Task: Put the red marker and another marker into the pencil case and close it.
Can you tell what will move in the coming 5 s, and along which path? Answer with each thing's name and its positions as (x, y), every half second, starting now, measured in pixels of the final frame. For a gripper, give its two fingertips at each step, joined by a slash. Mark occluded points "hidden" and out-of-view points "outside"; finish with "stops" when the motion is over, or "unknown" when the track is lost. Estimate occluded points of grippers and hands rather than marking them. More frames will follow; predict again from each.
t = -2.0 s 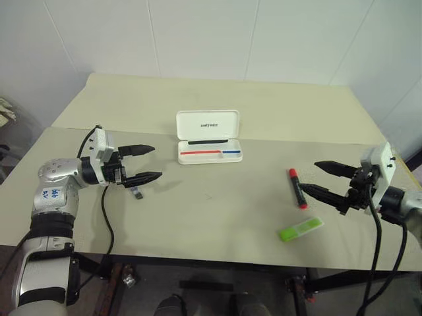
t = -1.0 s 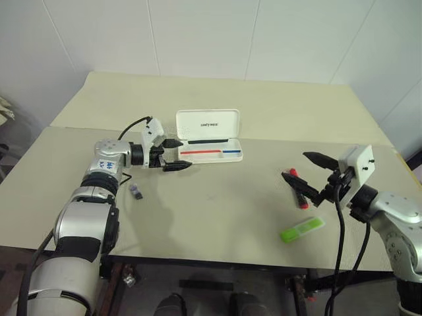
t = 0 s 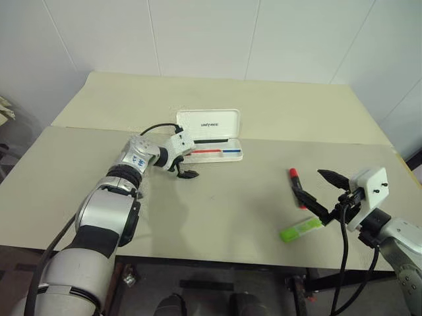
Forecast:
white pencil case: (209, 136) (209, 136) (208, 134) (204, 134) (201, 134) (208, 140) (213, 161) (219, 176) (220, 182) stops
left gripper: (191, 153)/(200, 174) (192, 151)/(200, 173) (190, 149)/(196, 167) (191, 154)/(193, 162) (191, 159)/(193, 163) (191, 167)/(193, 171) (191, 186)/(191, 190) (196, 203)/(197, 207) (199, 205)/(199, 215) (203, 198)/(201, 221) (202, 190)/(199, 220)
right gripper: (317, 171)/(292, 187) (318, 169)/(293, 186) (323, 168)/(298, 185) (322, 166)/(297, 183) (320, 166)/(297, 185) (315, 165)/(296, 190) (303, 176)/(292, 206) (297, 183)/(289, 215) (296, 184)/(289, 215) (297, 182)/(289, 214) (298, 181)/(291, 212)

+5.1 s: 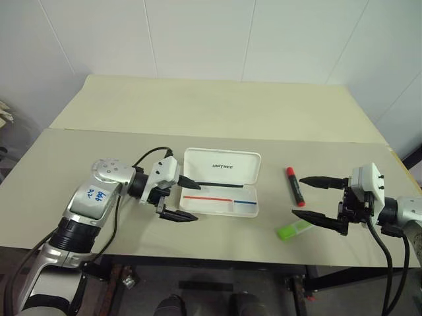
red and black marker: (298, 188) (298, 188) (298, 188) (295, 187) (281, 178) (261, 162) (233, 172) (225, 182) (216, 192) (216, 188) (218, 187)
left gripper: (201, 188)/(198, 219) (199, 172)/(197, 205) (179, 172)/(175, 204) (173, 172)/(170, 204) (173, 171)/(171, 204) (172, 171)/(170, 204) (169, 171)/(167, 204) (165, 173)/(165, 206) (161, 175)/(163, 208) (167, 175)/(167, 208) (174, 174)/(173, 208)
right gripper: (299, 180)/(291, 211) (305, 172)/(289, 197) (302, 179)/(280, 191) (301, 179)/(278, 186) (286, 171)/(268, 178) (264, 157)/(254, 165) (232, 169)/(231, 178) (221, 172)/(220, 187) (210, 176)/(210, 196) (233, 184)/(237, 211) (262, 197)/(271, 226)

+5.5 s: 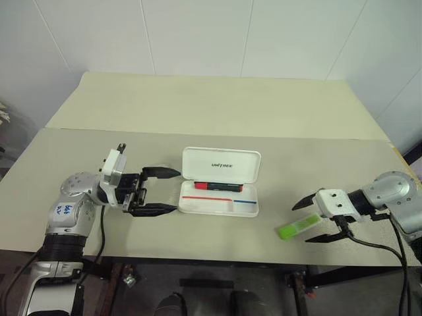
green highlighter: (301, 229) (298, 227) (294, 224) (254, 209) (210, 200) (201, 200) (204, 199) (205, 201) (204, 205) stops
left gripper: (181, 174)/(178, 208) (181, 178)/(176, 212) (181, 179)/(176, 215) (177, 179)/(173, 213) (173, 179)/(170, 212) (169, 181)/(167, 214) (167, 184)/(165, 217) (167, 185)/(165, 218) (167, 186)/(166, 219) (160, 178)/(168, 207) (139, 173)/(162, 186)
right gripper: (291, 210)/(305, 241) (288, 215)/(298, 238) (286, 219)/(290, 231) (246, 202)/(248, 216) (204, 193)/(204, 207) (195, 192)/(195, 207) (198, 192)/(198, 205) (198, 190)/(198, 208) (196, 186)/(196, 216) (204, 177)/(203, 210) (223, 171)/(225, 207)

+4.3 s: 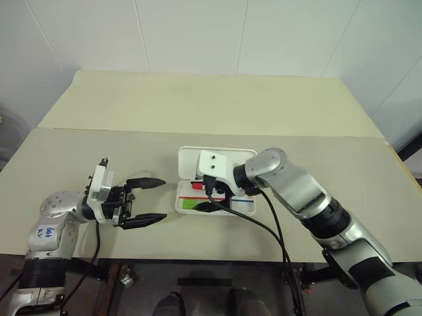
small grey-purple eraser: (129, 194) (129, 194) (134, 190) (133, 190) (133, 188) (148, 168) (209, 168) (223, 181) (237, 195) (249, 206) (248, 208)
left gripper: (166, 182)/(167, 215) (151, 172)/(169, 195) (120, 176)/(150, 174) (124, 181)/(142, 180) (127, 183)/(135, 184) (143, 168)/(152, 169) (208, 165)/(212, 174) (222, 178)/(225, 187) (236, 191)/(238, 200) (248, 201)/(250, 210) (251, 197)/(254, 217)
right gripper: (194, 178)/(191, 209) (218, 174)/(221, 213) (231, 167)/(230, 199) (234, 167)/(232, 199) (238, 167)/(236, 198) (245, 166)/(242, 197) (272, 179)/(274, 211) (279, 184)/(279, 215) (286, 189)/(283, 219) (291, 193)/(286, 223) (291, 192)/(286, 221)

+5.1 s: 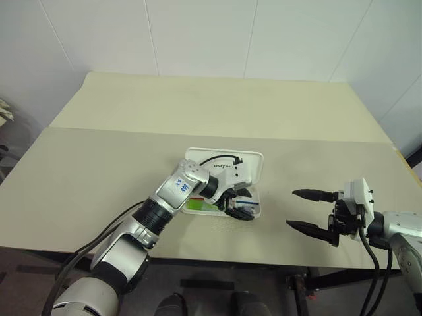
white pencil case: (220, 182) (220, 182) (220, 182) (220, 182) (220, 182) (221, 185) (222, 194) (222, 197) stops
left gripper: (252, 196)/(255, 218) (232, 173)/(234, 202) (208, 145)/(208, 176) (193, 137)/(194, 145) (182, 129)/(182, 131) (186, 145)/(187, 148) (200, 168)/(200, 171) (203, 181)/(203, 184) (206, 191)/(206, 194) (208, 173)/(207, 177) (190, 157)/(191, 172)
right gripper: (291, 192)/(286, 221) (290, 188)/(284, 217) (288, 182)/(283, 211) (287, 181)/(282, 210) (287, 170)/(284, 200) (298, 156)/(296, 185) (307, 148)/(304, 175) (307, 145)/(306, 174) (307, 143)/(307, 172) (306, 144)/(305, 174) (304, 145)/(304, 175)

